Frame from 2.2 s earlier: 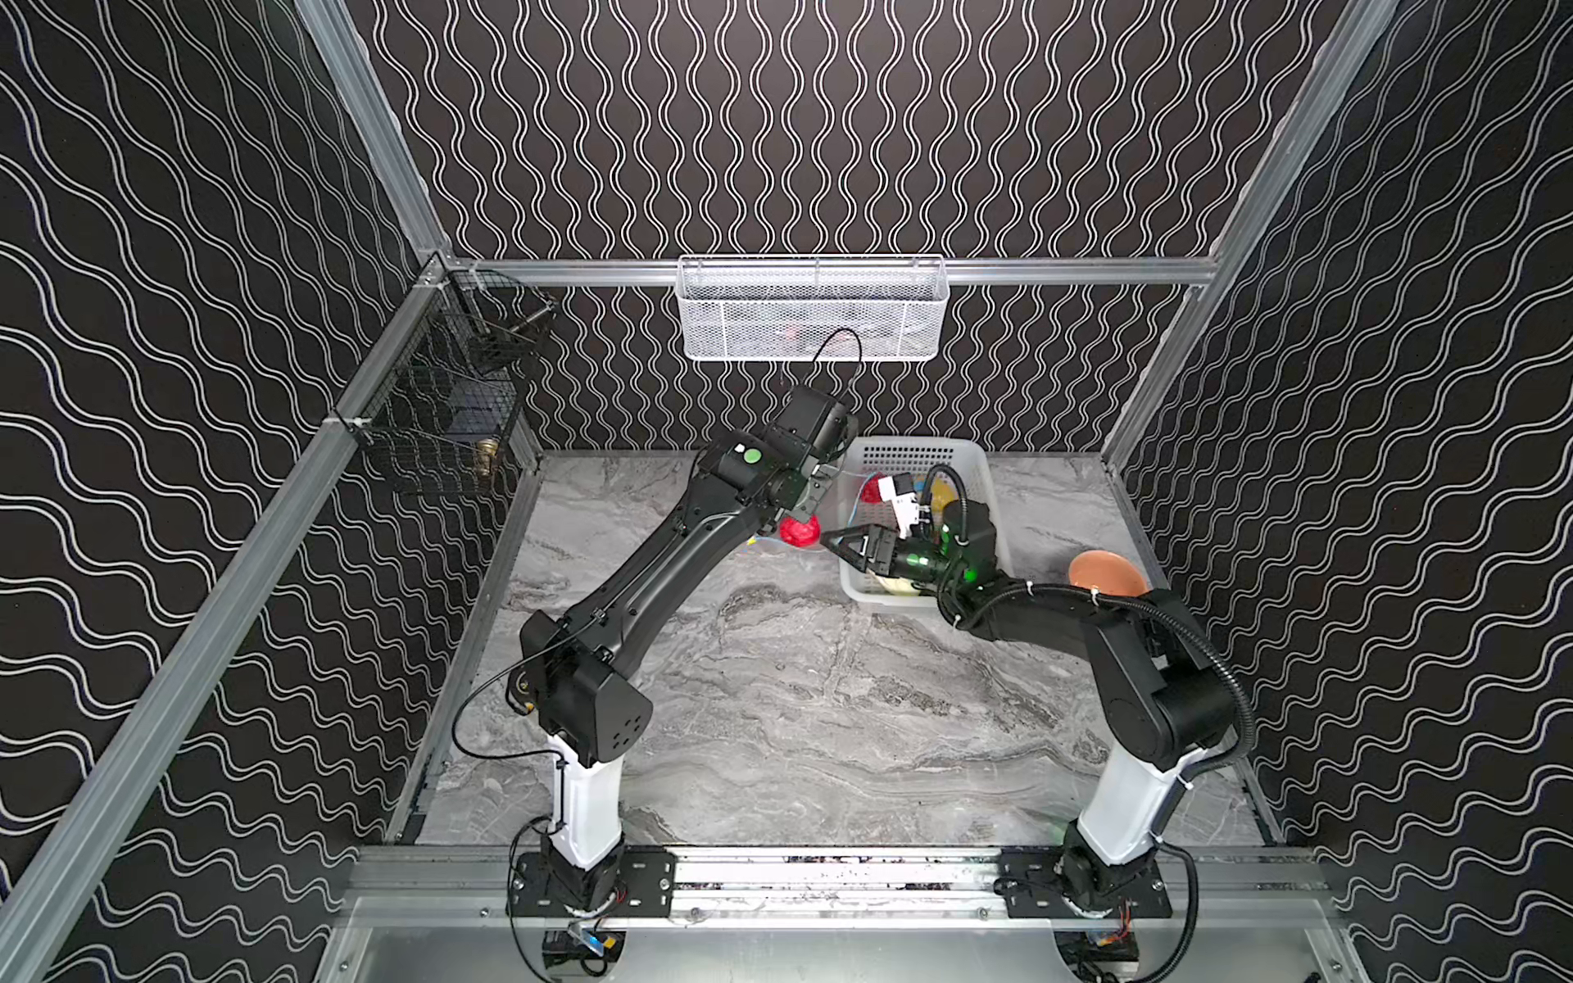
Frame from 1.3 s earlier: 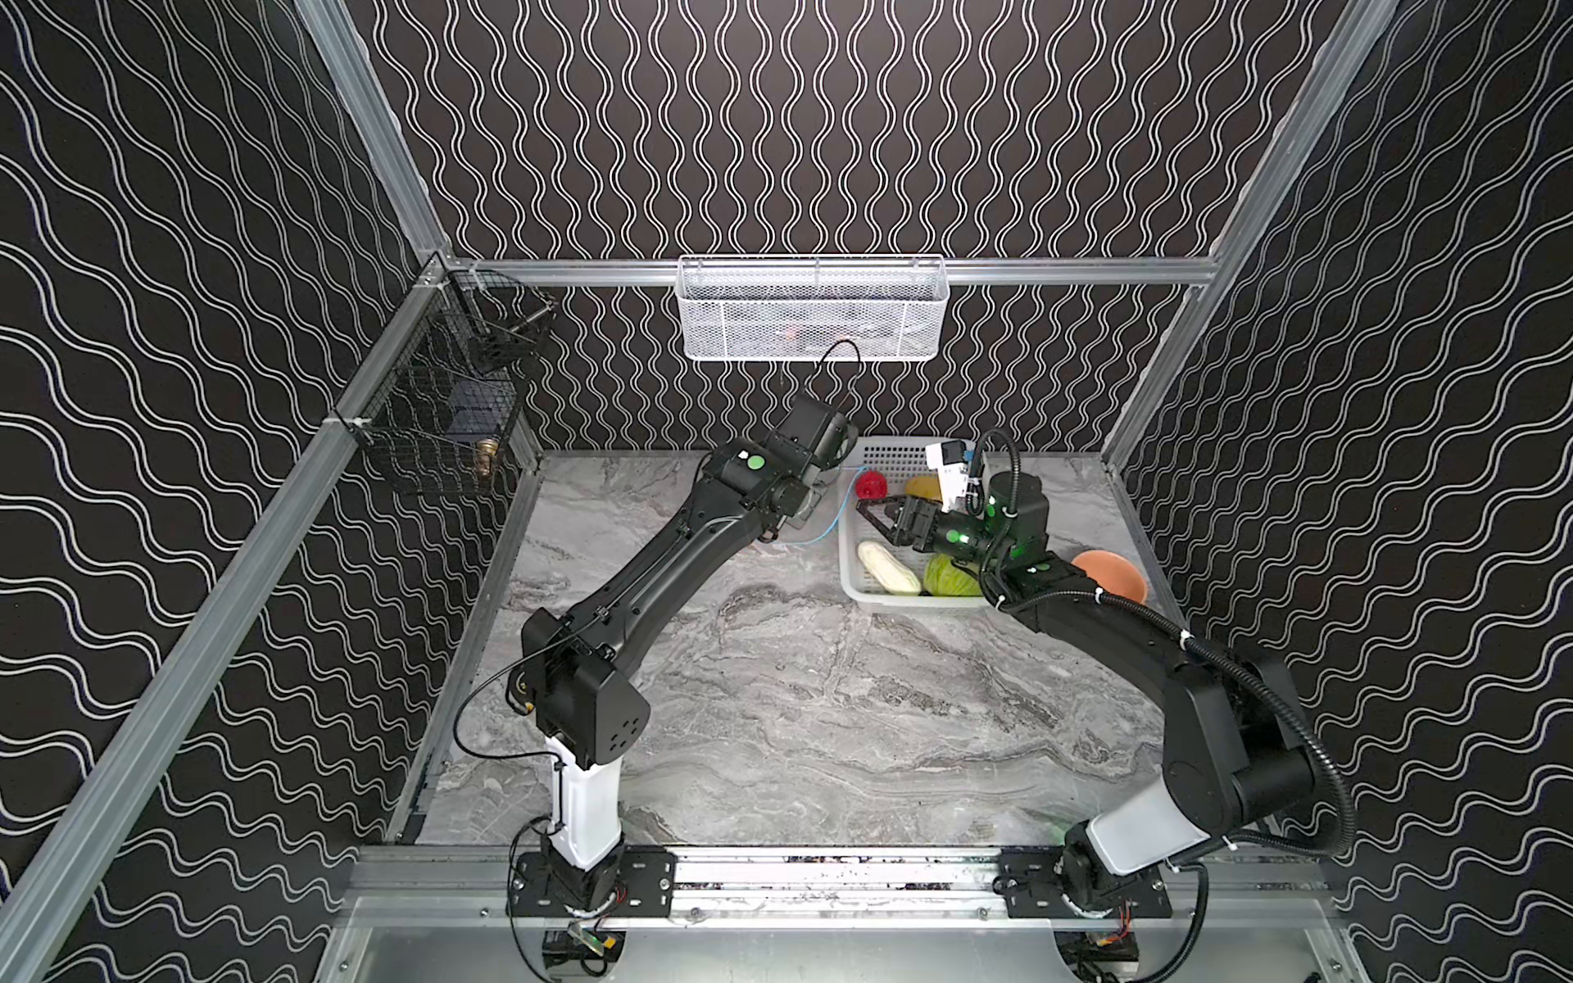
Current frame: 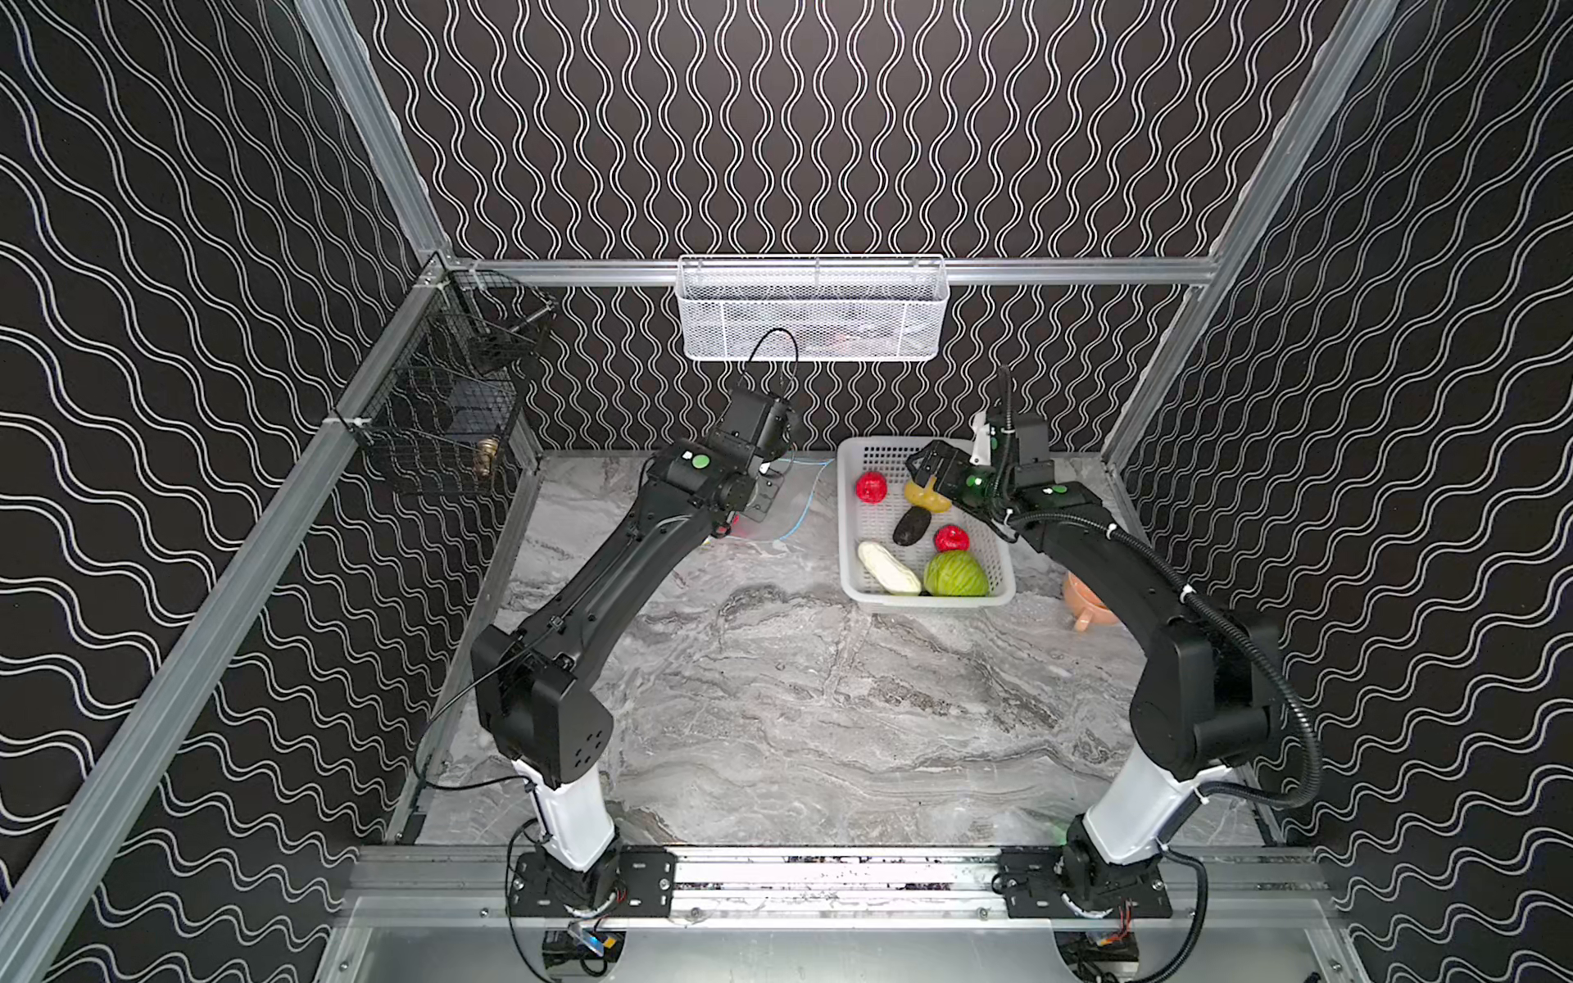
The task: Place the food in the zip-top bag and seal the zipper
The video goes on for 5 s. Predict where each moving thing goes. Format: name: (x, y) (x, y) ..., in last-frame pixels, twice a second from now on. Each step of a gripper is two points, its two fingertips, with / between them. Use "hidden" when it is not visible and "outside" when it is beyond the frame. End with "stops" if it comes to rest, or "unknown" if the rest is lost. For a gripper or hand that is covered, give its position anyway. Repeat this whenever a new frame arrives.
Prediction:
robot's right gripper: (909, 461)/(953, 481) (914, 455)/(963, 473) (905, 460)/(956, 460) (903, 478)/(951, 469) (910, 479)/(958, 471) (898, 488)/(943, 485) (887, 483)/(932, 485) (901, 492)/(947, 482) (895, 499)/(937, 487) (888, 499)/(923, 487) (890, 492)/(920, 484)

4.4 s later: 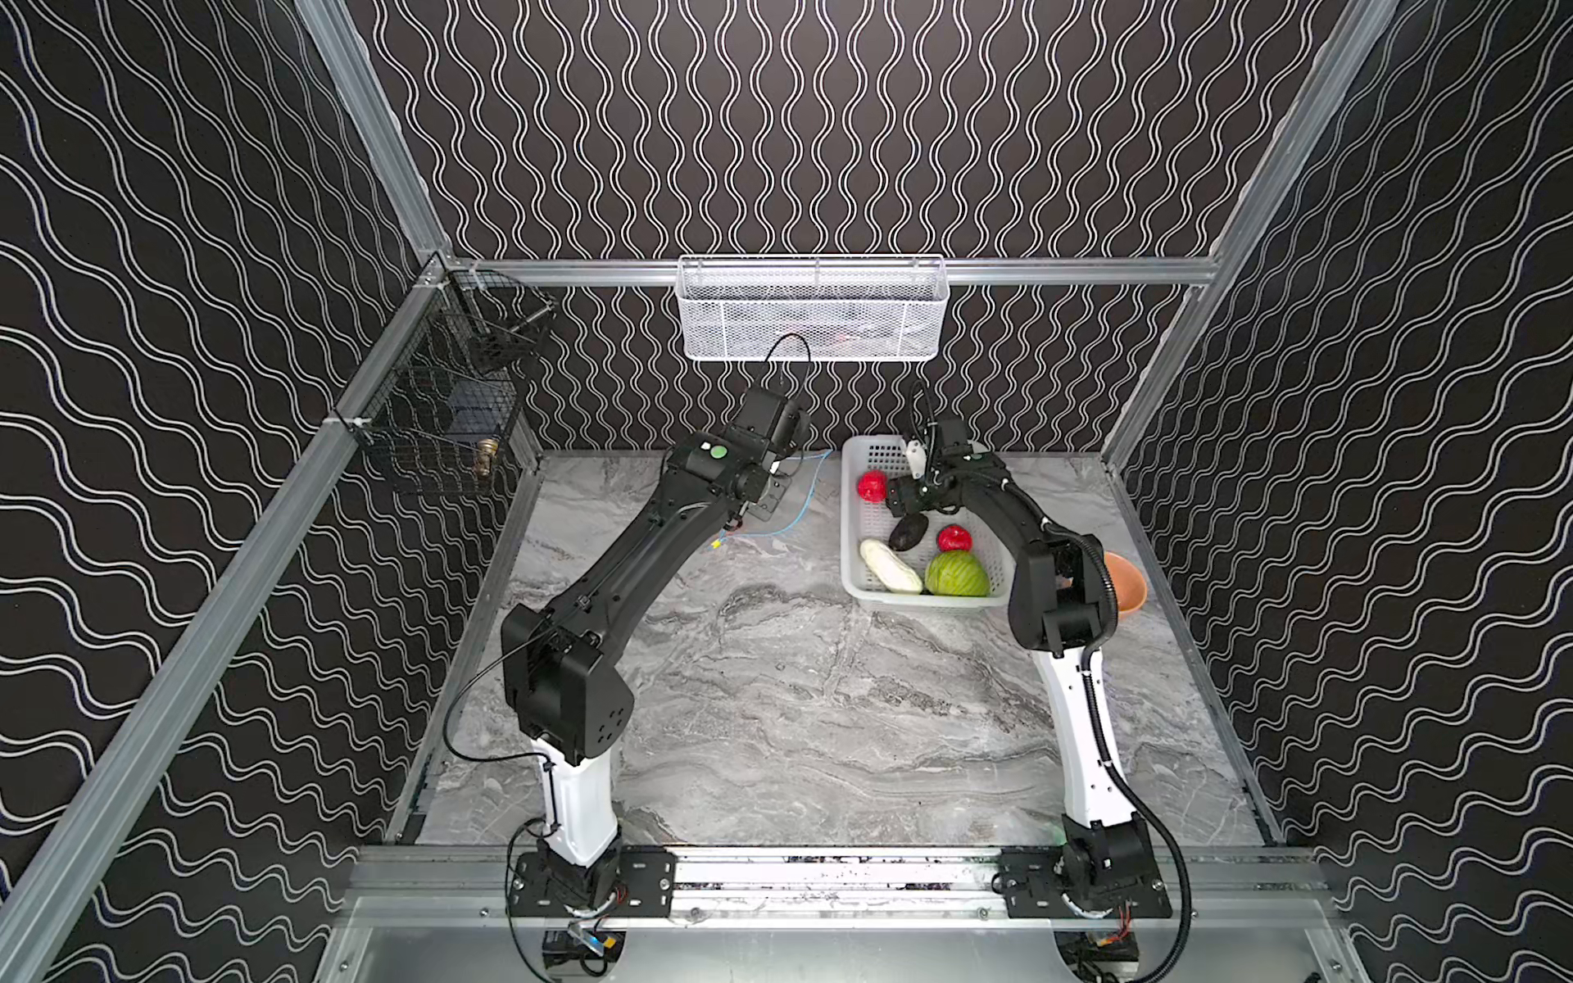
yellow potato: hidden hidden hidden hidden hidden (925, 463) (906, 466) (873, 473) (836, 478) (817, 479) (807, 484)
robot's right gripper: (888, 498)/(926, 486) (892, 495)/(920, 487) (888, 481)/(918, 474) (894, 484)/(924, 480) (901, 481)/(932, 480) (909, 470)/(941, 470) (890, 478)/(918, 479) (854, 487)/(881, 484) (814, 491)/(839, 488) (793, 488)/(817, 490) (783, 488)/(807, 492)

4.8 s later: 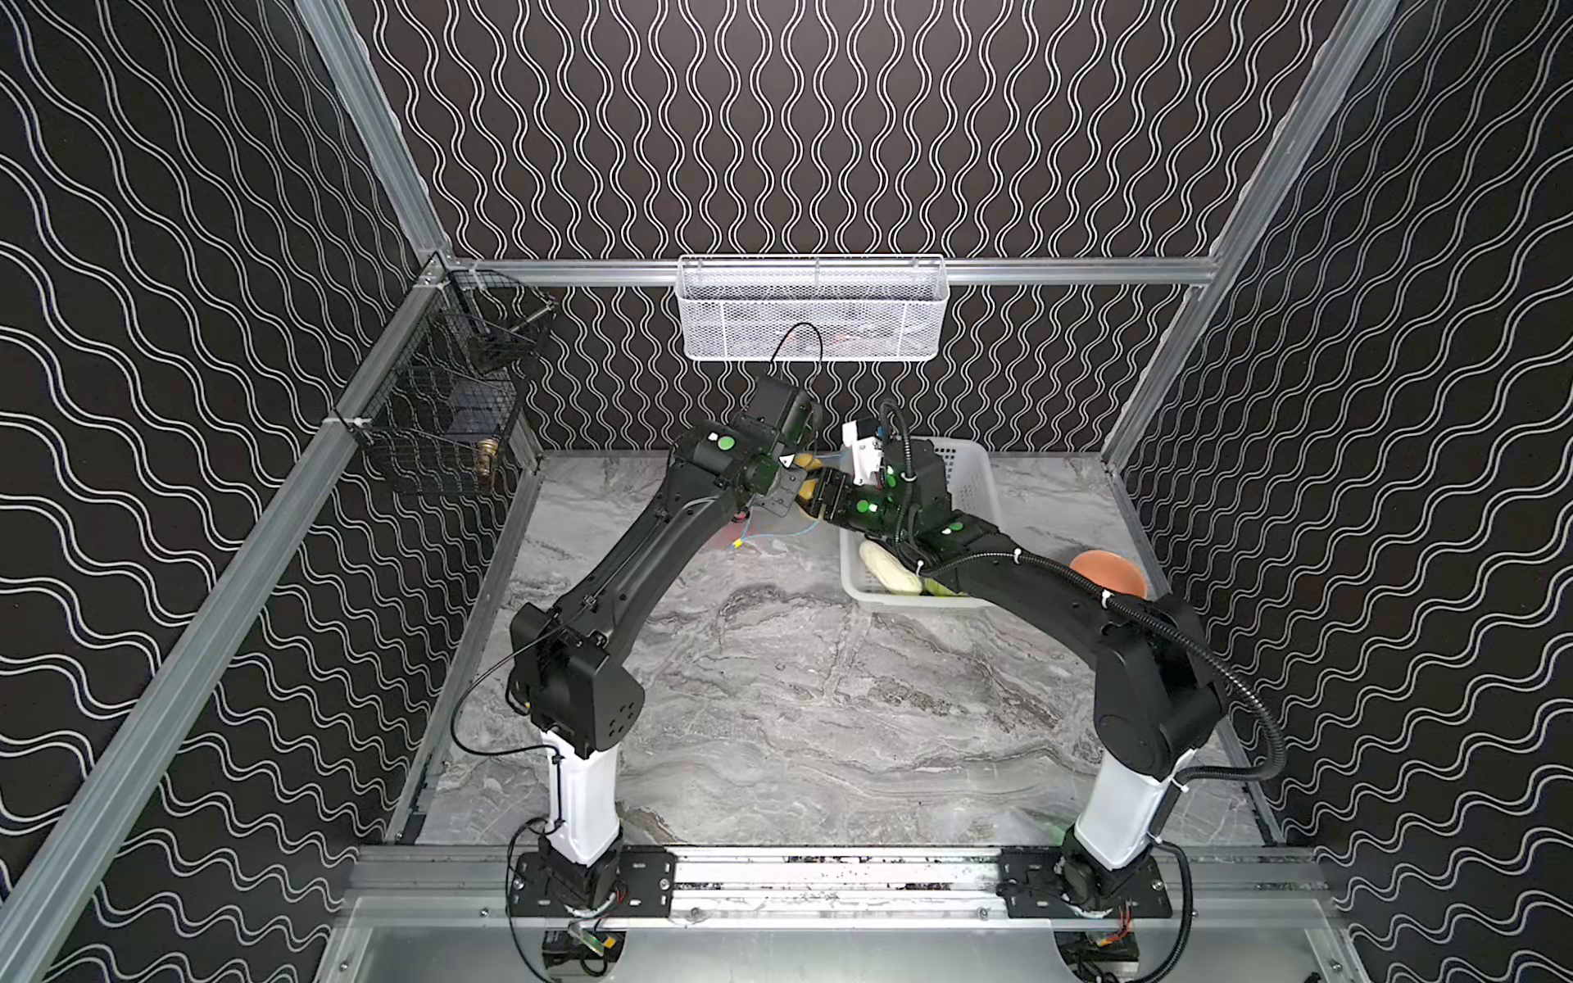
yellow potato: (809, 479) (804, 490) (798, 502) (786, 511) (770, 516) (757, 516) stops
robot's right gripper: (784, 488)/(808, 492) (782, 493)/(807, 499) (774, 487)/(802, 493) (766, 485)/(804, 492) (777, 490)/(822, 496) (804, 492)/(853, 495) (820, 489)/(875, 490) (876, 464)/(934, 467) (897, 464)/(949, 472) (888, 480)/(937, 482) (881, 469)/(927, 469)

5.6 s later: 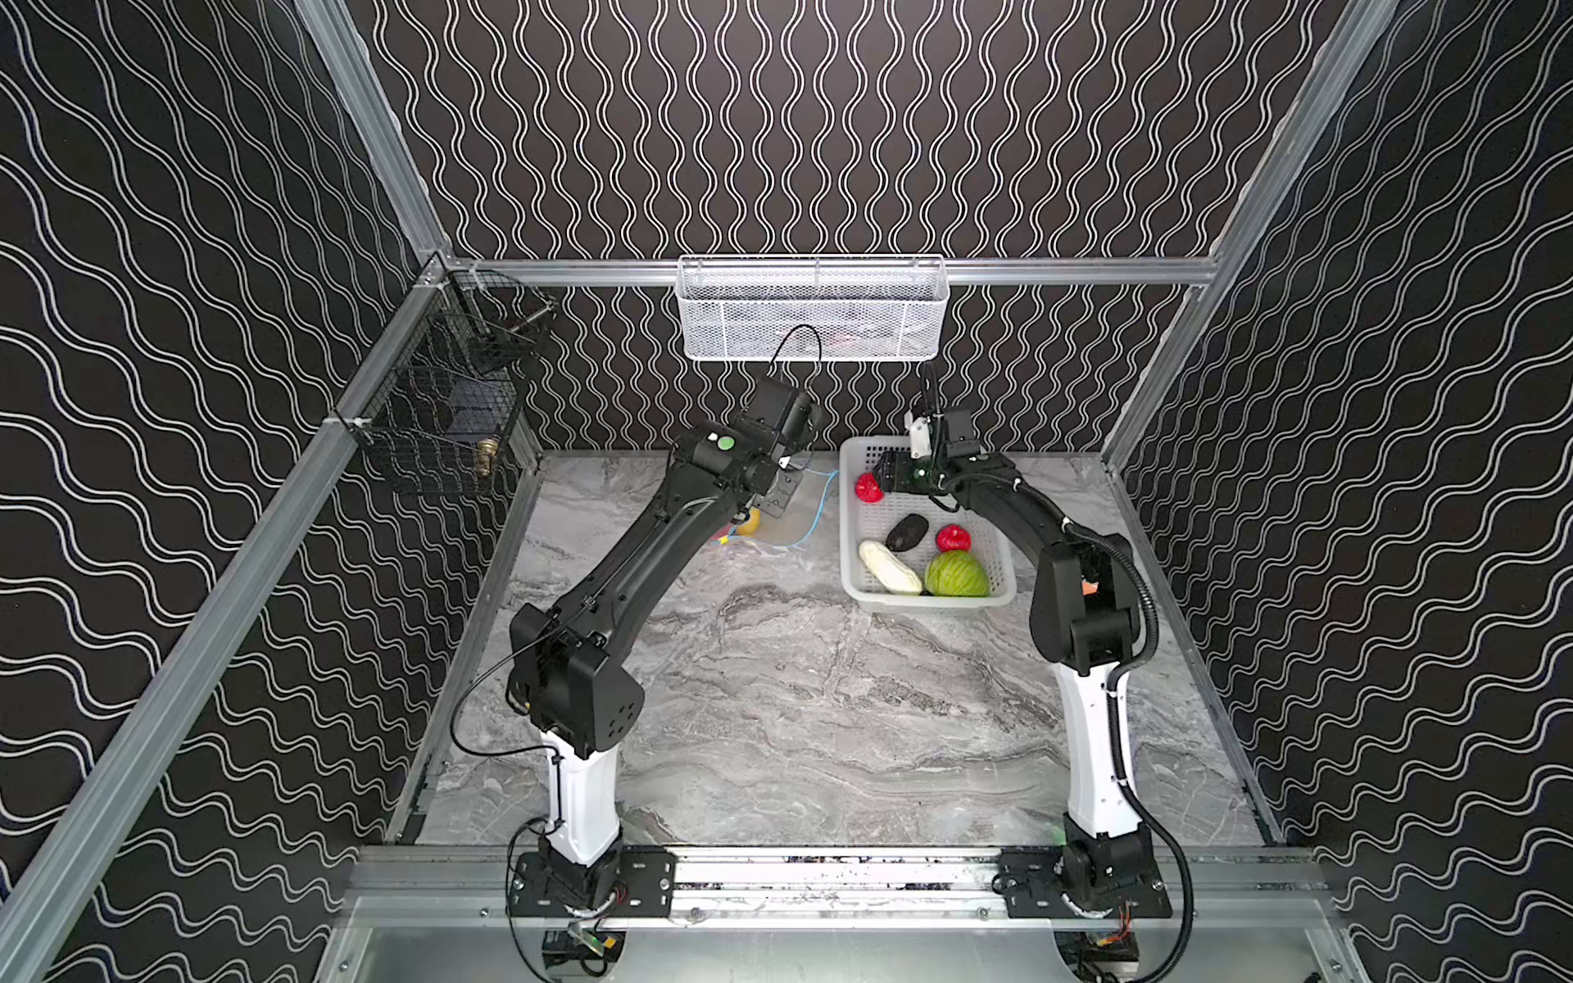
robot's right gripper: (876, 468)/(910, 467) (869, 469)/(903, 469) (866, 476)/(897, 480) (867, 476)/(890, 479) (872, 479)/(888, 481) (881, 484)/(897, 488) (892, 481)/(907, 487) (897, 482)/(910, 489) (900, 480)/(913, 487) (871, 476)/(884, 480) (831, 486)/(845, 485)

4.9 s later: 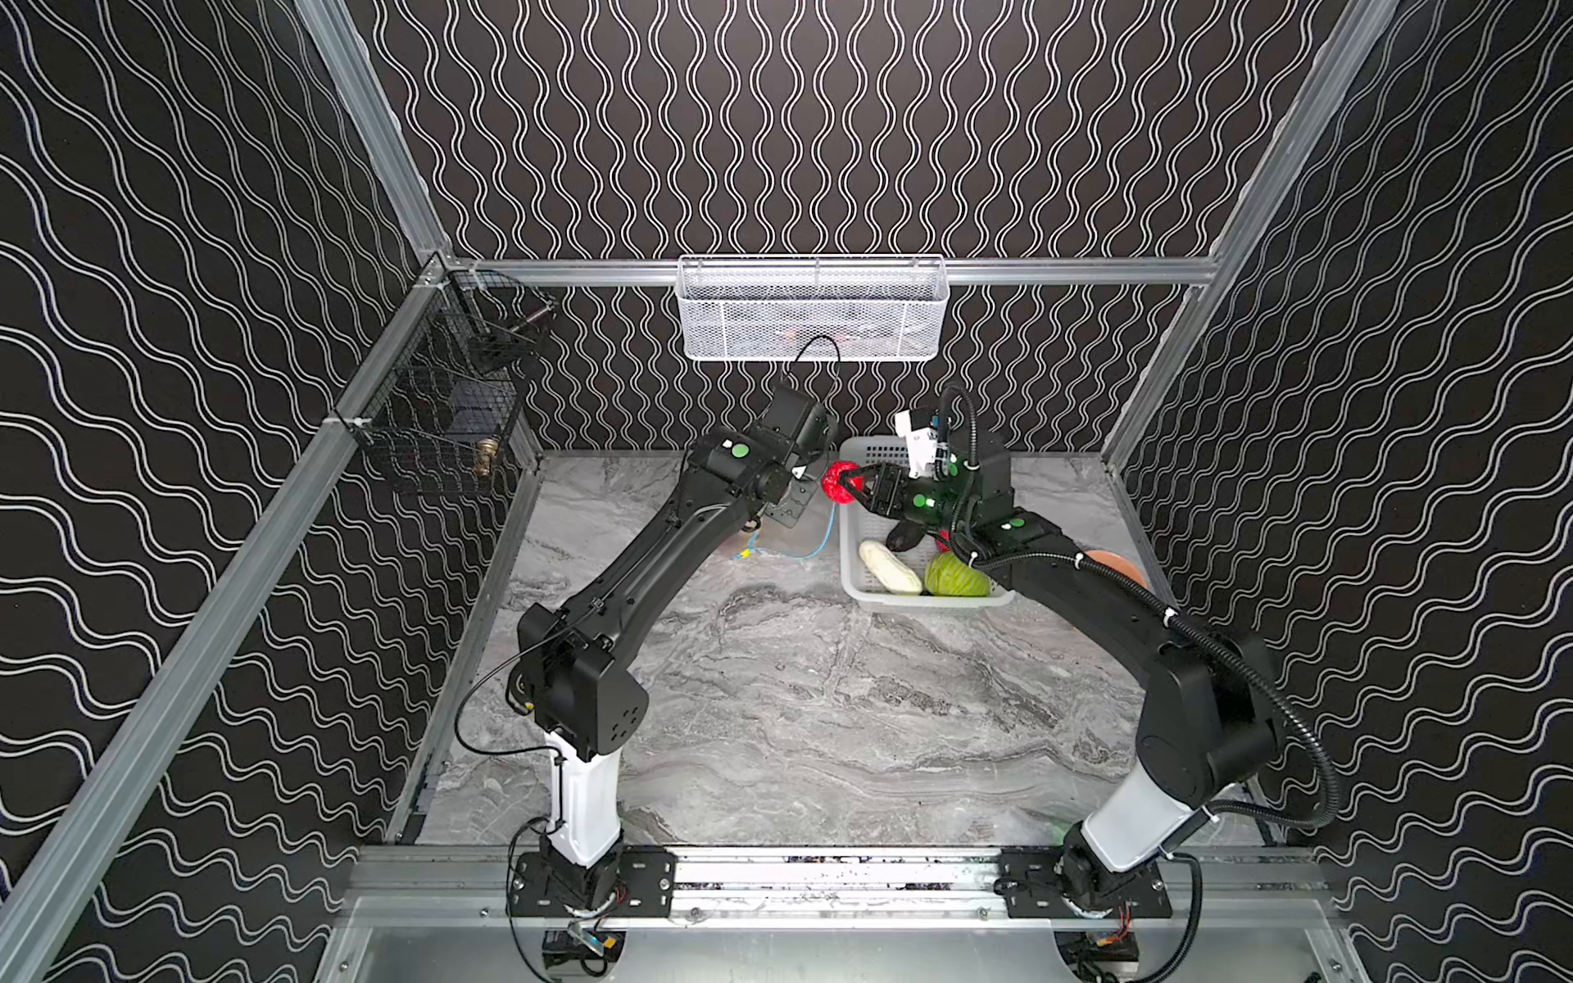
clear zip-top bag: (779, 511) (779, 511) (779, 511) (774, 511) (774, 511) (777, 511) (778, 510) (769, 505) (755, 500) stops
red apple: hidden hidden hidden (732, 533) (732, 533) hidden (735, 533) (724, 528) (706, 519) (694, 514) (689, 518)
red tomato: (843, 482) (821, 499) (816, 509) (799, 514) (811, 508) (819, 508) (812, 516) (781, 520) (740, 519) (718, 519) (722, 524)
robot's left gripper: (774, 489)/(774, 490) (775, 485)/(776, 485) (778, 483)/(778, 484) (776, 483)/(777, 483) (774, 482)/(775, 483) (778, 484)/(779, 485) (781, 486)/(782, 486) (777, 481)/(778, 482) (739, 470)/(740, 470) stops
robot's right gripper: (840, 481)/(854, 481) (808, 494)/(822, 492) (798, 504)/(814, 501) (789, 506)/(814, 504) (787, 502)/(823, 498) (806, 497)/(844, 494) (808, 510)/(845, 509) (795, 517)/(825, 518) (826, 508)/(851, 511) (830, 493)/(856, 495) (846, 497)/(881, 503)

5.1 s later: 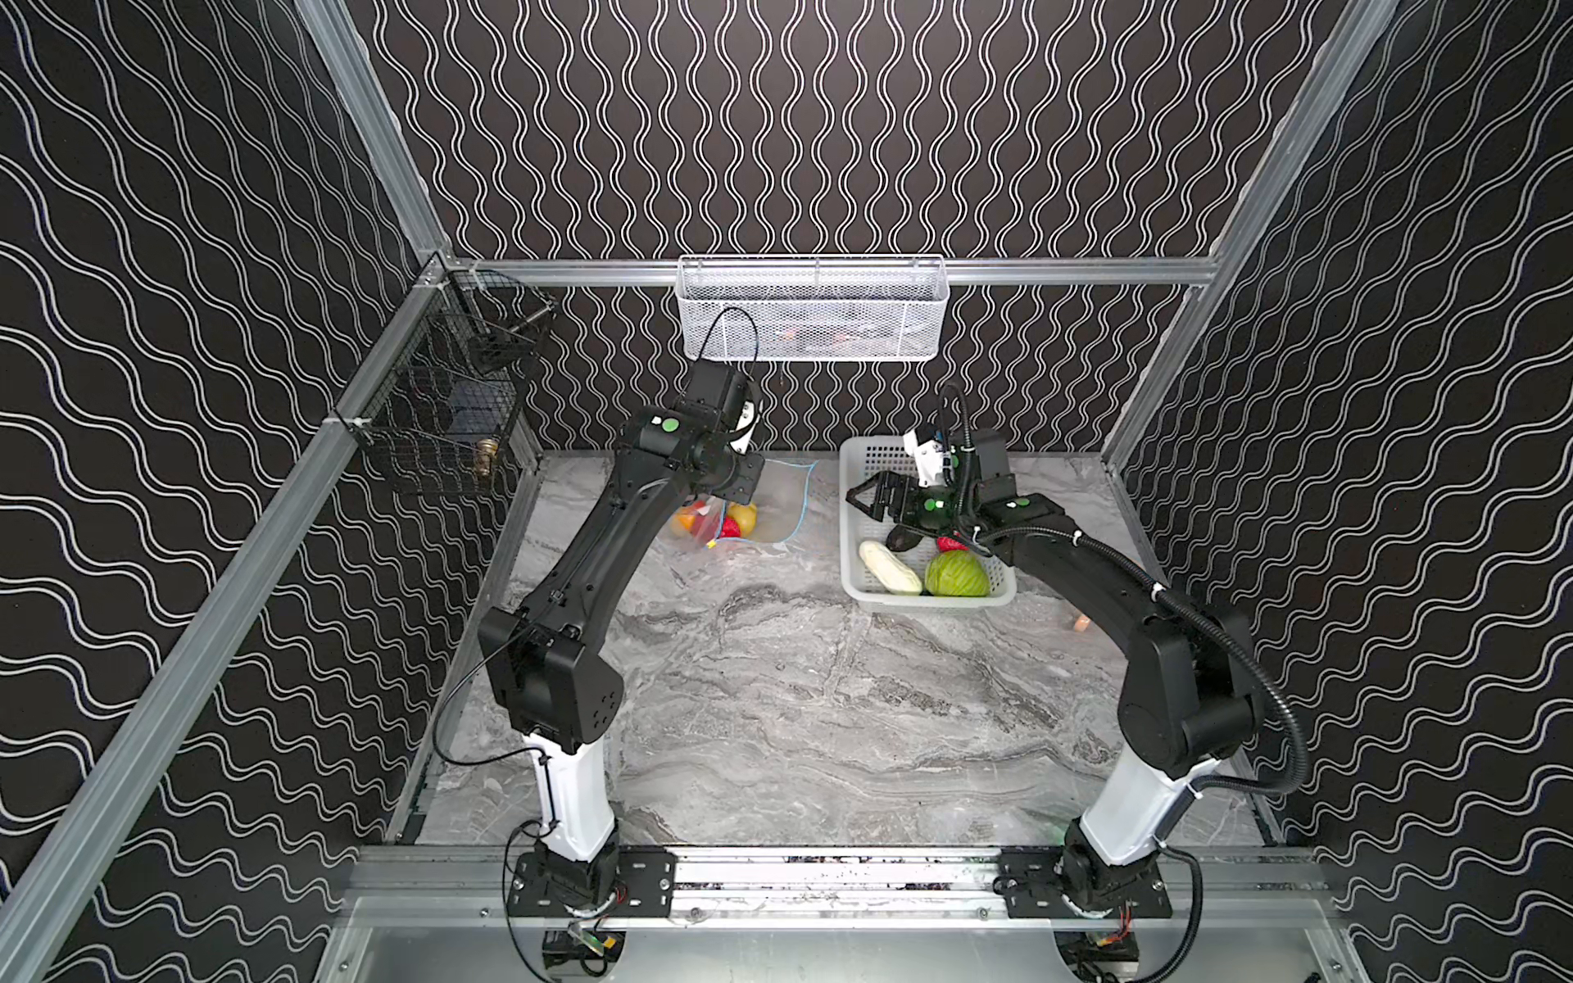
green cabbage: (956, 575) (956, 575) (956, 575) (956, 575) (956, 575) (956, 575) (955, 575) (954, 575) (946, 560) (937, 536) (919, 520)
robot's right gripper: (850, 499)/(888, 505) (874, 509)/(921, 511) (913, 506)/(969, 511) (922, 540)/(978, 545) (928, 556)/(978, 559) (937, 561)/(974, 562) (946, 564)/(963, 564) (953, 561)/(956, 561) (947, 541)/(950, 542) (947, 527)/(950, 527) (929, 506)/(932, 507)

